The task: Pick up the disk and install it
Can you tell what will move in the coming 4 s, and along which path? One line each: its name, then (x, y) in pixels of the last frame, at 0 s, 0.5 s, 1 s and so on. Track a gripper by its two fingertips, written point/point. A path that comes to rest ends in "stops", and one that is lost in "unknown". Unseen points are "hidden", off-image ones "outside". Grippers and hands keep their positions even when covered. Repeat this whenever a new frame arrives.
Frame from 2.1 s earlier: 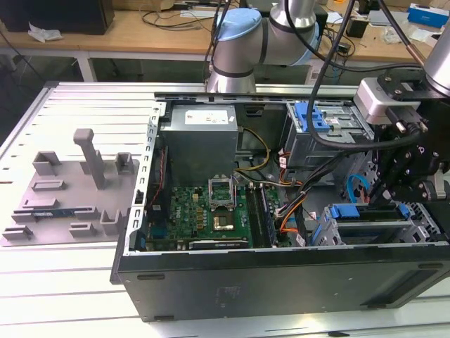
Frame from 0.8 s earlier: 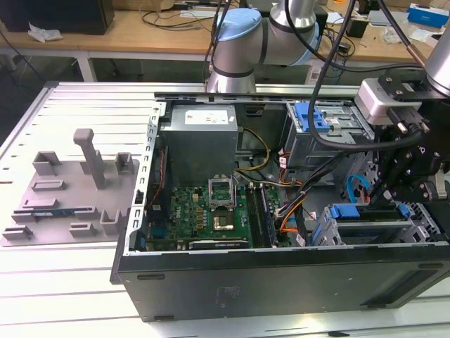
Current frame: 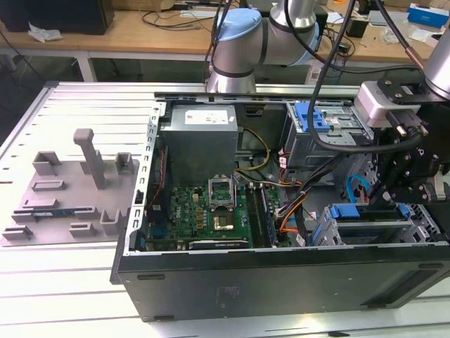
gripper: (377, 198)/(378, 202) (375, 200)/(377, 204) (374, 202)/(376, 206) (373, 203)/(375, 207) (375, 195)/(380, 203) (380, 184)/(385, 192) (382, 180)/(387, 188) stops

